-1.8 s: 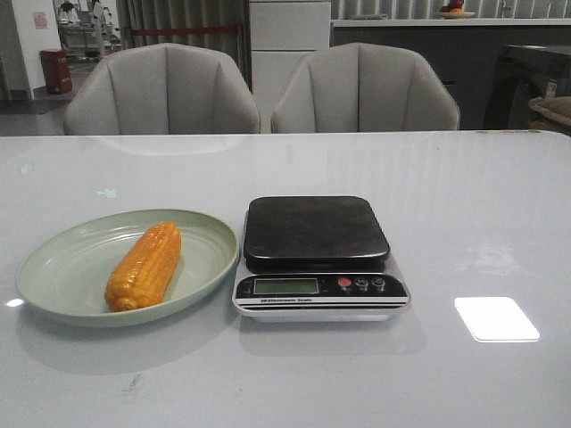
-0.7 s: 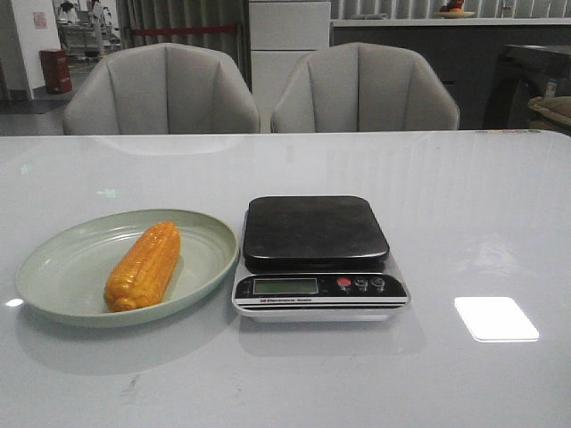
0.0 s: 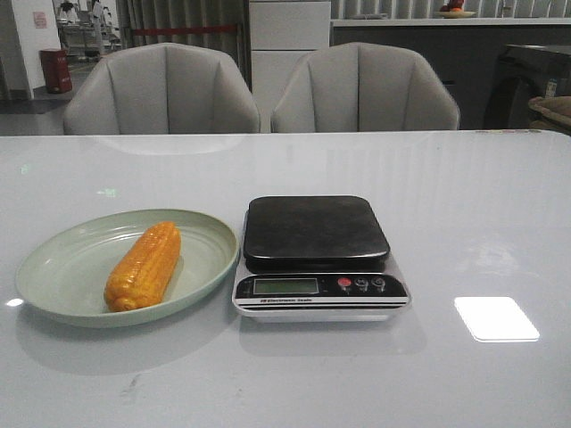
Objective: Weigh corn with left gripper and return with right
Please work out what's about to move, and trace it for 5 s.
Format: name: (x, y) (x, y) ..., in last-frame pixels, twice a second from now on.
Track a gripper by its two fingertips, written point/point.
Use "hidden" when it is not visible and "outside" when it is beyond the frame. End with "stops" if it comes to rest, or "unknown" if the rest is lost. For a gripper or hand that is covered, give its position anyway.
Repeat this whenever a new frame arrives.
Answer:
orange corn cob: (145, 266) (145, 266) (145, 266) (158, 262) (219, 244) (279, 225) (303, 218) stops
robot's left gripper: outside outside (81, 244)/(144, 254) (137, 300)/(184, 305) (224, 195)/(254, 190) (298, 239)/(332, 234) (288, 211)/(337, 203) (180, 162)/(231, 155) outside outside outside

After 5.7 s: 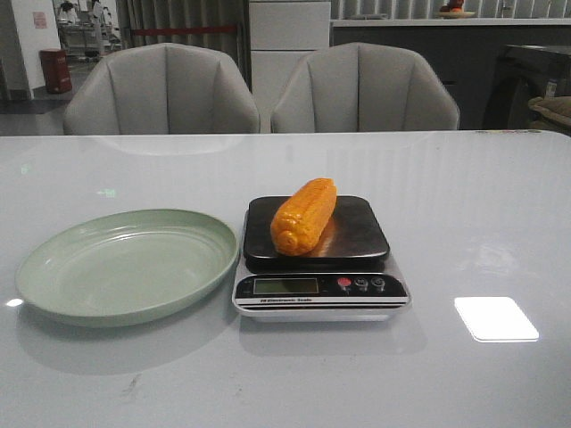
orange corn cob: (304, 216) (304, 216) (304, 216) (304, 216) (305, 216) (310, 216) (266, 189) (140, 205) (134, 243) (129, 261) (126, 268)
robot's right gripper: outside outside outside (419, 93)/(493, 106) (289, 134)/(356, 144) (278, 227)/(343, 236) (272, 223)/(318, 231) (112, 225)/(164, 239) (90, 247)/(160, 264) (208, 152)/(275, 169) (380, 56)/(451, 61)

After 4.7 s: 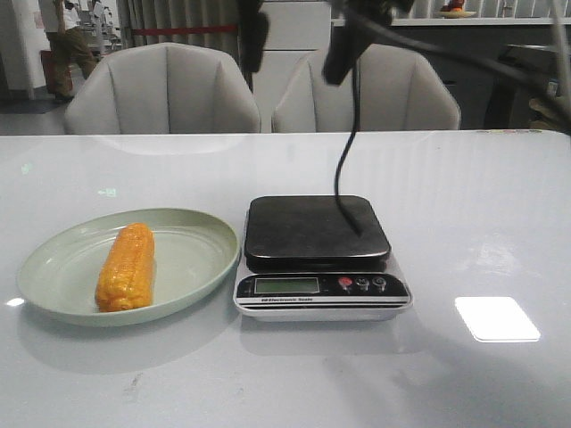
robot's right gripper: (264, 79)/(330, 90) (455, 78)/(534, 82) outside outside outside outside outside outside outside outside outside

